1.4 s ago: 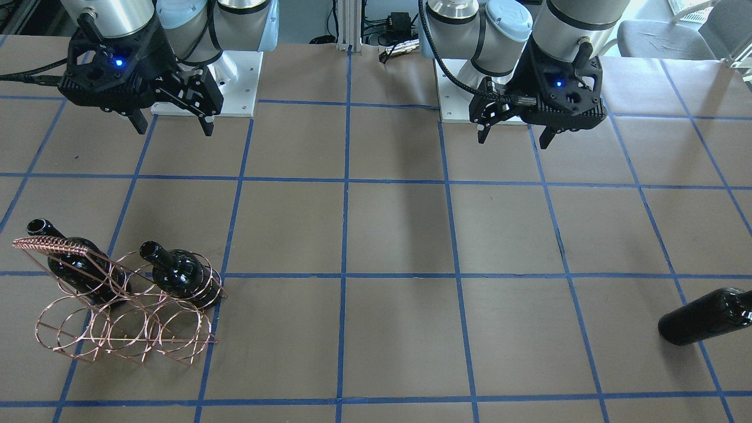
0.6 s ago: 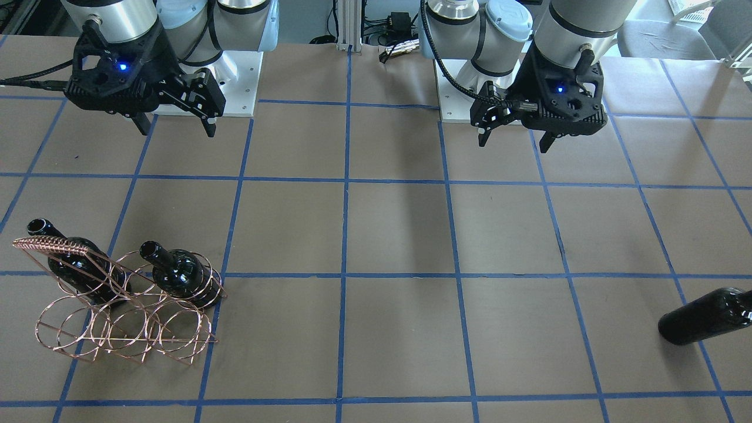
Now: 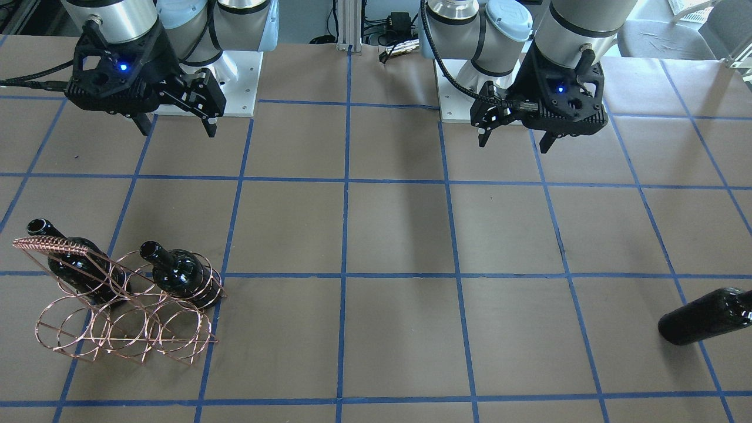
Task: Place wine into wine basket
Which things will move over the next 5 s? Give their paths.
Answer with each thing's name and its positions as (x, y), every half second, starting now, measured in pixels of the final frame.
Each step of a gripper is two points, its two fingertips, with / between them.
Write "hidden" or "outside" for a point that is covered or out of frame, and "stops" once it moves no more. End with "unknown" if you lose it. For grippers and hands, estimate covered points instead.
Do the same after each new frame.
dark wine bottle: (713, 314) (713, 314) (713, 314) (713, 314) (713, 314) (713, 314) (713, 314) (713, 314) (712, 314) (698, 311) (659, 304)
robot's left gripper: (540, 149)/(484, 143) (557, 153)/(501, 147) (661, 182)/(604, 175) (748, 212)/(691, 206) outside/(744, 240) outside outside/(746, 296) outside/(743, 299) outside/(743, 299) outside/(749, 295) outside/(733, 292)

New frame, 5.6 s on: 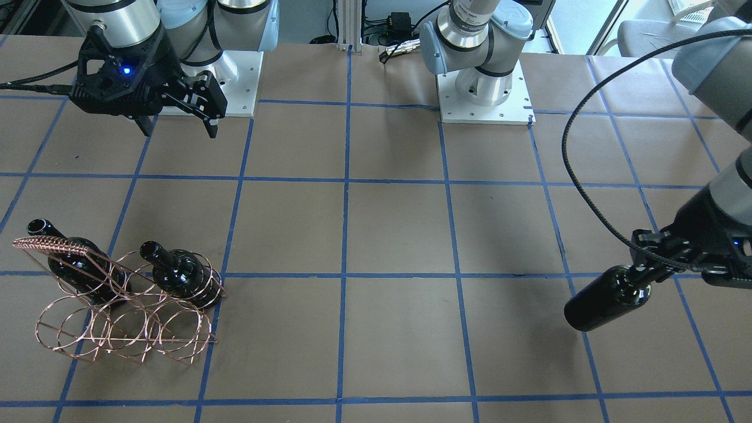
dark wine bottle: (612, 296) (532, 262) (485, 236) (458, 216) (447, 208) (445, 205) stops
robot's left gripper: (655, 276)/(635, 275) (564, 241)/(546, 240) (489, 204)/(471, 203) (468, 185)/(451, 184) (465, 185)/(449, 184) (465, 187)/(448, 186) (476, 186)/(443, 184) (548, 168)/(492, 169) (651, 170)/(593, 174) (681, 175)/(625, 180) (693, 172)/(637, 176)
robot's right gripper: (215, 138)/(156, 137) (215, 138)/(156, 136) (215, 138)/(156, 136) (216, 138)/(157, 137) (216, 138)/(157, 137) (216, 138)/(157, 137) (218, 139)/(160, 137) (219, 138)/(159, 137) (222, 150)/(163, 150) (263, 143)/(205, 142) (388, 136)/(332, 131)

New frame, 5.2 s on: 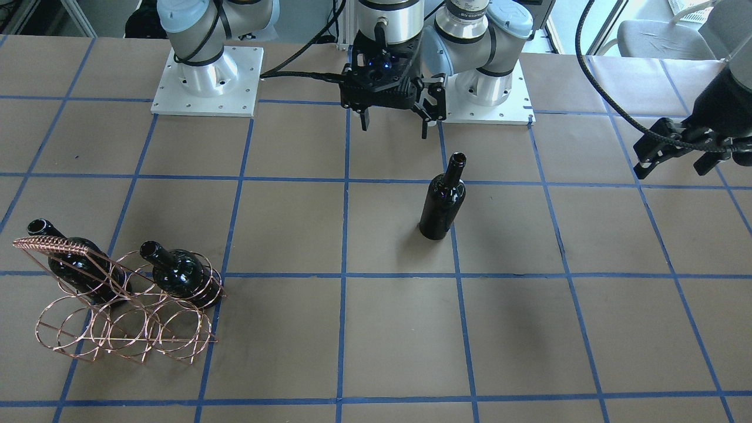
dark wine bottle: (443, 203) (443, 203) (443, 203) (443, 203) (443, 203) (443, 203) (443, 203) (443, 203) (429, 192) (378, 185) (267, 183)
robot's left gripper: (695, 171)/(639, 175) (691, 171)/(636, 175) (689, 171)/(635, 174) (690, 168)/(635, 171) (688, 167)/(633, 170) (687, 166)/(632, 170) (684, 165)/(630, 168) (684, 165)/(630, 168) (683, 165)/(629, 168) (682, 165)/(628, 168) (664, 169)/(610, 172)
robot's right gripper: (421, 137)/(367, 129) (478, 134)/(428, 124) (484, 145)/(437, 137) (477, 156)/(431, 152) (478, 166)/(435, 164) (472, 170)/(433, 170) (466, 176)/(438, 176) (463, 177)/(443, 177) (459, 176)/(442, 176) (401, 154)/(382, 153) (272, 153)/(250, 152)

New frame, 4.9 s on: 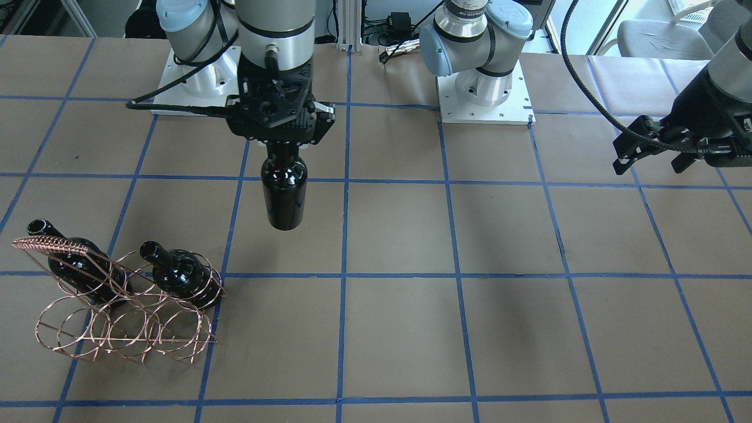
dark wine bottle: (284, 186) (208, 174) (131, 163) (104, 191) (95, 229) (104, 238) (113, 246) (110, 246) (110, 249) (113, 253) (118, 259)
robot's left gripper: (672, 169)/(617, 171) (614, 165)/(559, 170) (563, 148)/(506, 152) (552, 138)/(496, 140) stops
robot's right gripper: (298, 157)/(277, 155) (198, 119)/(173, 118) (117, 117)/(90, 117) (87, 154)/(60, 155) (80, 192)/(52, 193) (88, 210)/(61, 213) (86, 215)/(60, 220) (81, 215)/(55, 220) (85, 220)/(60, 225) (89, 226)/(64, 231) (96, 235)/(73, 241)

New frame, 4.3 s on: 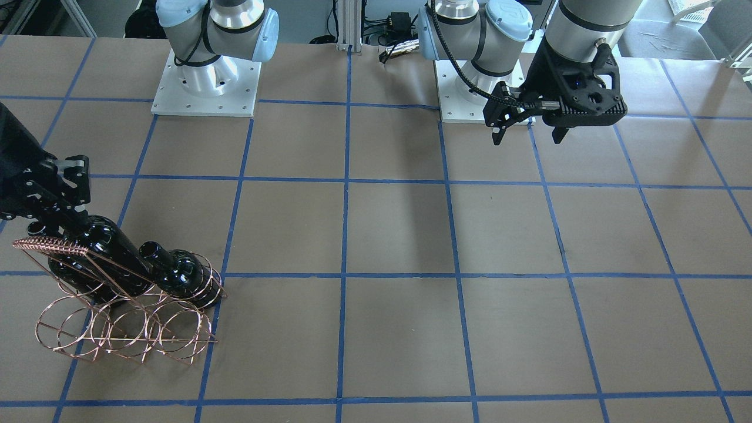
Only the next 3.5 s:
dark wine bottle: (112, 251) (116, 257) (121, 263) (125, 268) stops
robot's right gripper: (87, 223)/(62, 228) (93, 232)/(69, 237) (103, 246)/(80, 252) (113, 249)/(92, 254) (117, 250)/(94, 256) (118, 213)/(50, 228) (186, 128)/(117, 139) (242, 119)/(178, 126)

